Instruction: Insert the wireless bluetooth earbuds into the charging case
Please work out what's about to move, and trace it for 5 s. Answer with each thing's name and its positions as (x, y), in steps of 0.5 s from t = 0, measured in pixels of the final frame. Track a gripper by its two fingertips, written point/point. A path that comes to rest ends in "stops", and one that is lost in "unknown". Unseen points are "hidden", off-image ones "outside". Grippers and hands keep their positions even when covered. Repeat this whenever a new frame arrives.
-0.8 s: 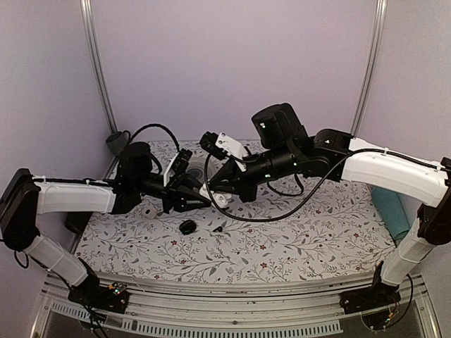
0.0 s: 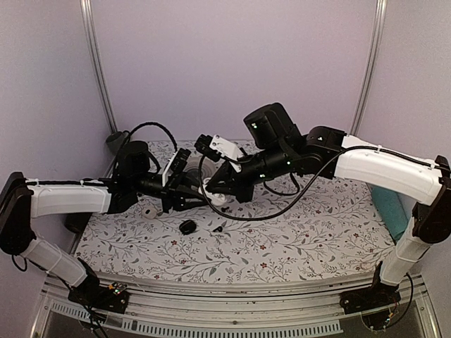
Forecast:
robot's right gripper: (207, 190)/(207, 189) (206, 191)/(209, 183) (206, 186)/(209, 182) (208, 184)/(210, 181) (209, 184)/(211, 182) (209, 184)/(210, 184) (207, 189)/(207, 189) (205, 189)/(205, 188) (201, 189)/(201, 188) (202, 191)/(203, 191) (200, 186)/(204, 181)

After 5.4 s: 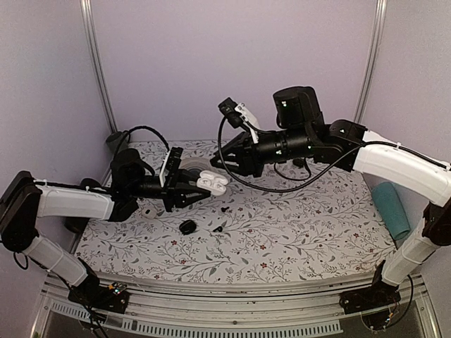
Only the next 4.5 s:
white charging case: (212, 182) (212, 186) (212, 189) (224, 180) (242, 180) (258, 184) (257, 175) (251, 166) stops
robot's left gripper: (211, 187)/(210, 193) (211, 188)/(209, 194) (212, 189)/(210, 196) (217, 186)/(216, 191) (248, 177)/(249, 178) (257, 189)/(260, 188) (255, 176)/(258, 174) (243, 165)/(257, 158) (235, 153)/(252, 150) (205, 159)/(223, 162)
robot's right gripper: (211, 163)/(215, 157) (230, 160)/(234, 158) (214, 181)/(216, 178) (235, 176)/(241, 171) (275, 169)/(291, 172) (282, 162)/(299, 165) (282, 163)/(298, 166) (279, 166)/(296, 169) (284, 163)/(305, 169) (293, 163)/(315, 170)

